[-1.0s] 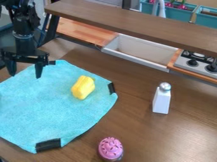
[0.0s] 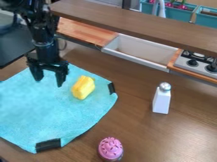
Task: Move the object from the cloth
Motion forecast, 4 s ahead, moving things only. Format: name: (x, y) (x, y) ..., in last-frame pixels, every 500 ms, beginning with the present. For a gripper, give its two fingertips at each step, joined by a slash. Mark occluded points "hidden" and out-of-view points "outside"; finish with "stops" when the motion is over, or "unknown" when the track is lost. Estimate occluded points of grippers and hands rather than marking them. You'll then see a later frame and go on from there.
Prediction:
yellow bell pepper: (83, 88) (83, 88) (83, 88) (81, 87) (78, 86) (89, 98) (108, 117) (117, 122) (118, 121)
black robot gripper: (39, 81)/(60, 87) (54, 80)/(74, 87) (65, 82)/(85, 88) (65, 87)/(84, 92) (64, 89)/(79, 93) (73, 100)/(88, 107) (90, 118)/(105, 129) (98, 122)/(114, 134) (90, 109)/(110, 120)

